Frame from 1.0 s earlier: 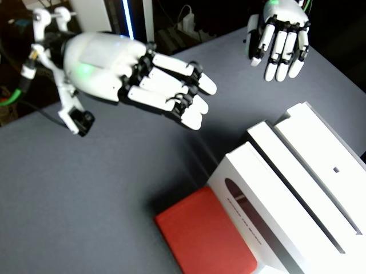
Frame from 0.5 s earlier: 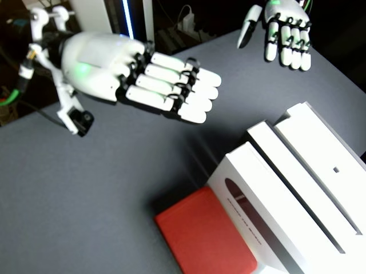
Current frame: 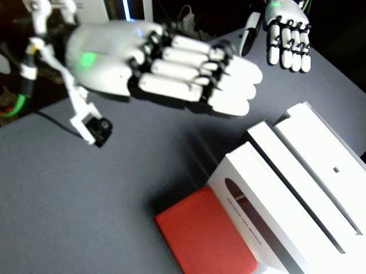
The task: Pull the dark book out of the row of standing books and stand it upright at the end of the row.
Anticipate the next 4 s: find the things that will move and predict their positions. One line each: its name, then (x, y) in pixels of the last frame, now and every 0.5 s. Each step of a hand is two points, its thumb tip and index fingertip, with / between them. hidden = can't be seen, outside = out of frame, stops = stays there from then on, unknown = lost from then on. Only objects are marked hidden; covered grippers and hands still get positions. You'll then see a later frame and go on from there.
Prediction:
dark hardcover book: (286, 193) (286, 193) (285, 183) (284, 173) (265, 154) (242, 133) (222, 121) (208, 132) (208, 132)
left robot hand: (184, 49)/(261, 76) (216, 77)/(301, 108) (212, 69)/(292, 102) (208, 61)/(284, 97) (193, 50)/(258, 82) (175, 38)/(227, 66) (163, 29)/(205, 54) (158, 22)/(200, 43) (152, 14)/(213, 18)
right robot hand: (242, 55)/(273, 64) (247, 54)/(281, 65) (250, 53)/(286, 64) (253, 52)/(291, 62) (253, 50)/(293, 61) (252, 48)/(295, 60) (252, 46)/(297, 60) (252, 46)/(299, 59) (253, 43)/(301, 55)

